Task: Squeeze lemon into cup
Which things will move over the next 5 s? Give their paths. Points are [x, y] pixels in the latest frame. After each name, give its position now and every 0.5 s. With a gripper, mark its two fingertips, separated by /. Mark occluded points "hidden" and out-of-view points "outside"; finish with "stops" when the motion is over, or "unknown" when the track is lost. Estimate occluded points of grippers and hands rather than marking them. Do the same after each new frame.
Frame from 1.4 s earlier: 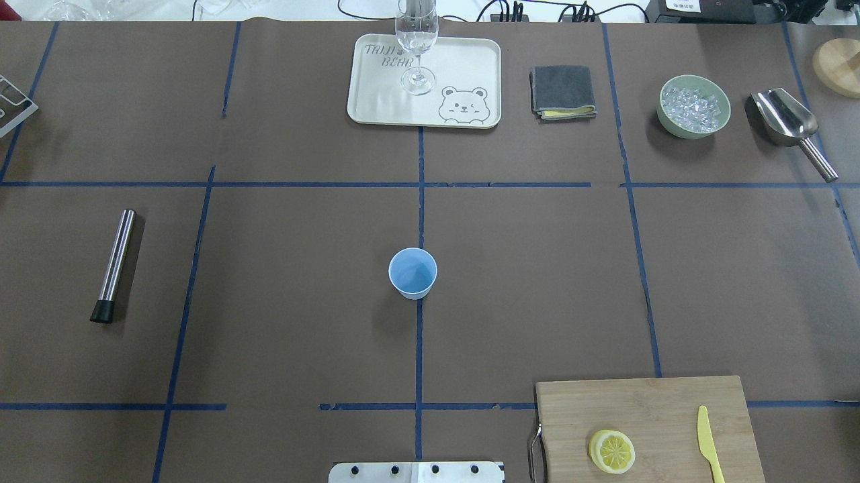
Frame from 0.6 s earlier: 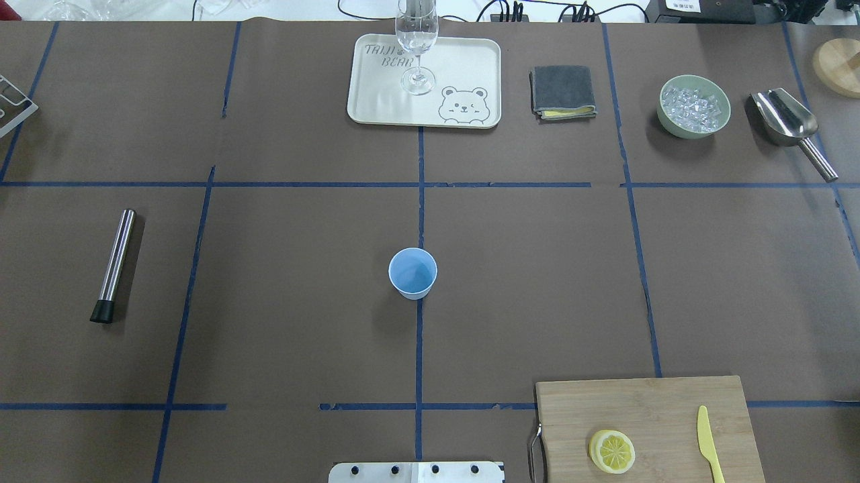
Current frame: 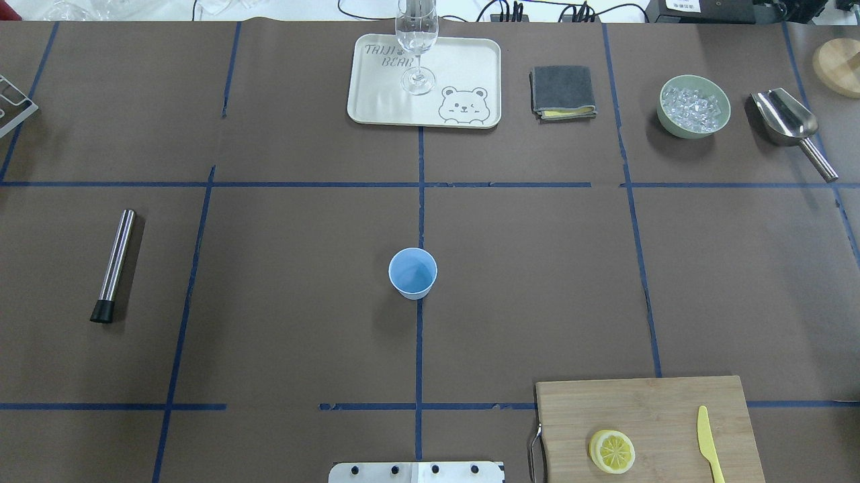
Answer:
robot's right gripper: outside [831, 253]/outside [669, 287]/[721, 293] [560, 359]/[614, 372] [570, 413]/[628, 421] [587, 430]/[645, 436] [586, 437]/[644, 443] [586, 444]/[642, 449] [594, 445]/[636, 449] [602, 446]/[632, 449] [614, 447]/[634, 449]

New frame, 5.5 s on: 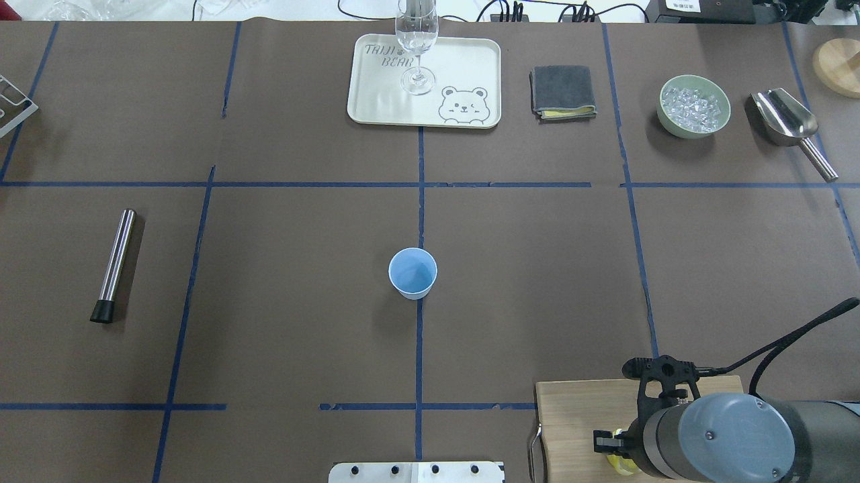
lemon slices: [626, 449] [628, 445] [628, 441] [617, 425] [580, 393] [515, 341] [466, 296] [426, 275] [407, 278] stops
robot's right gripper: [615, 446]/[634, 448] [613, 441]/[642, 445] [613, 438]/[646, 442] [608, 424]/[641, 428] [559, 387]/[592, 393] [503, 329]/[535, 337] [455, 280]/[488, 291] [409, 251]/[446, 265] [401, 253]/[437, 267] [401, 259]/[450, 278] [483, 276]/[538, 294]

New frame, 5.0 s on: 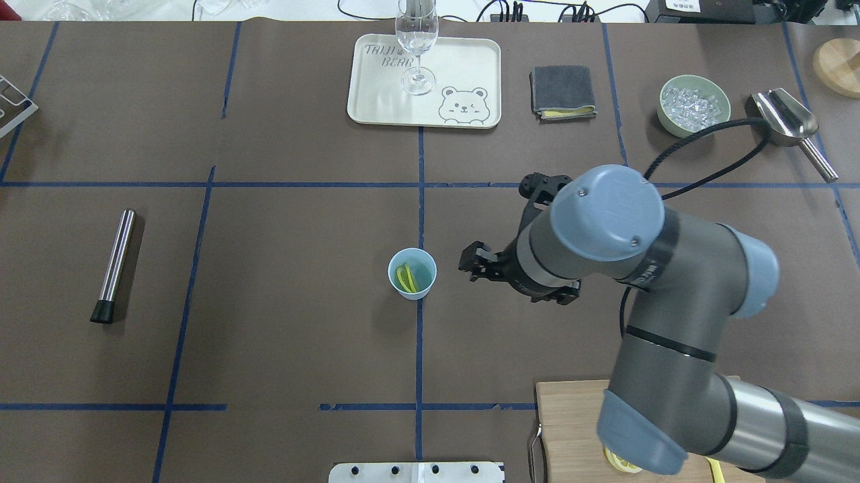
steel muddler with black tip: [114, 266] [114, 266] [114, 266] [114, 266] [115, 265] [129, 254] [147, 242] [239, 188] [309, 146] [363, 139] [370, 180]
robot's left gripper: outside outside/[30, 183] [84, 210]/[128, 208] [108, 229]/[149, 229] [114, 236]/[142, 236] [123, 235]/[138, 236] [158, 204]/[172, 205] [229, 147]/[245, 146] [318, 111]/[337, 113] [350, 87]/[371, 89] [355, 143]/[375, 145]
robot's right gripper: [475, 275]/[530, 294] [573, 274]/[631, 286] [619, 278]/[679, 287] [623, 280]/[683, 289] [620, 279]/[680, 288] [620, 279]/[680, 288] [617, 278]/[677, 288] [610, 271]/[671, 281] [620, 256]/[682, 267] [633, 244]/[695, 257] [651, 246]/[714, 261]

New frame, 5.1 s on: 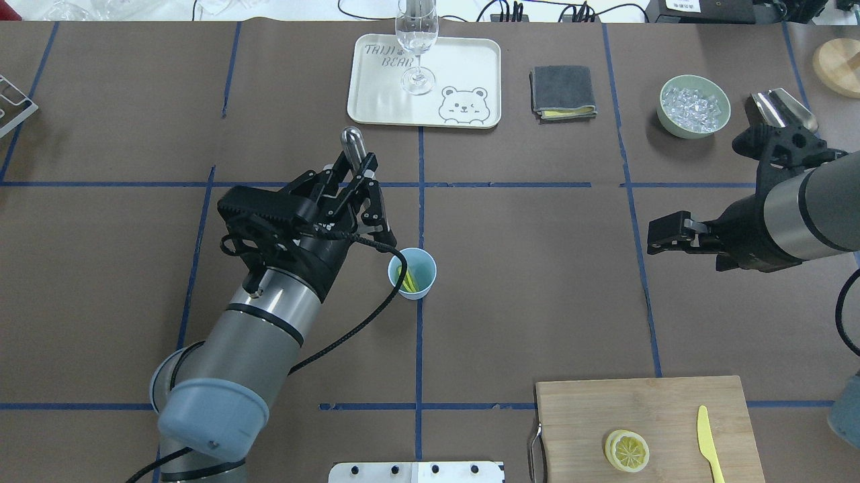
steel muddler with black tip: [368, 189] [375, 225] [398, 231] [404, 238] [409, 243] [413, 243] [421, 227] [392, 183] [314, 149] [208, 148] [97, 168]
robot's left gripper: [354, 154]/[374, 156] [360, 195]/[380, 198] [383, 199]/[403, 202] [389, 207]/[408, 210] [399, 216]/[417, 219] [407, 218]/[425, 221] [421, 202]/[440, 208] [402, 147]/[424, 156] [305, 120]/[326, 131] [195, 81]/[213, 94] [106, 119]/[121, 129]

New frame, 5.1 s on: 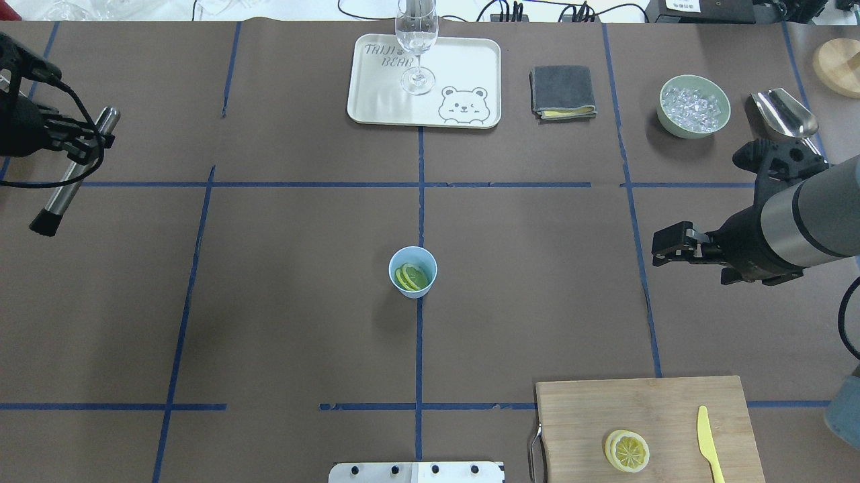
steel muddler with black tip: [75, 172] [62, 233] [78, 241] [93, 246] [107, 260] [108, 263] [110, 266] [111, 266] [116, 268] stops
robot's left gripper: [98, 136]/[113, 145] [77, 199]/[93, 201] [90, 213]/[106, 214] [104, 215]/[119, 216] [120, 233]/[135, 235] [121, 237]/[136, 238] [121, 238]/[136, 240] [121, 239]/[136, 240] [120, 239]/[138, 240] [121, 237]/[141, 238] [91, 188]/[123, 194]
robot's right gripper: [658, 260]/[721, 276] [658, 261]/[720, 278] [654, 267]/[716, 283] [652, 268]/[714, 284] [652, 269]/[714, 285] [652, 269]/[714, 285] [651, 269]/[713, 285] [651, 270]/[712, 286] [650, 270]/[712, 286] [651, 270]/[712, 286] [674, 256]/[736, 267]

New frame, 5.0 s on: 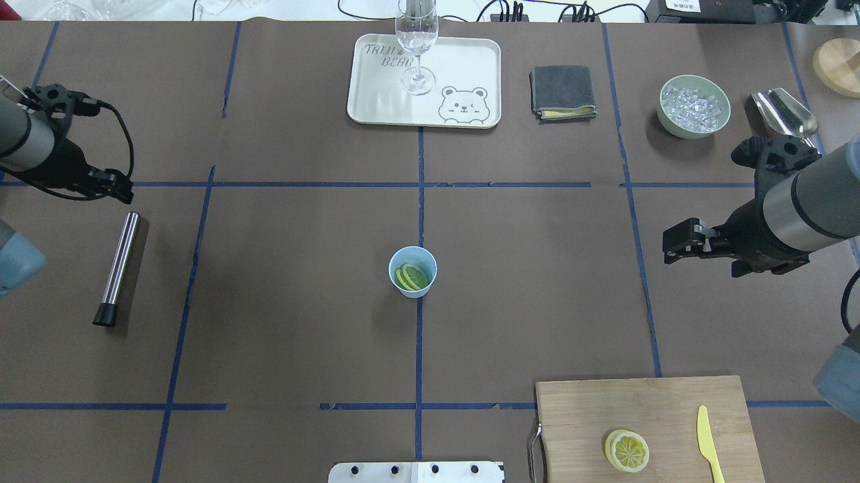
robot's left gripper: [99, 195]/[128, 201] [31, 147]/[66, 157] outside outside outside outside outside outside outside stops
robot's right gripper: [670, 258]/[732, 270] [729, 238]/[791, 245] [833, 218]/outside outside outside outside outside outside outside outside outside

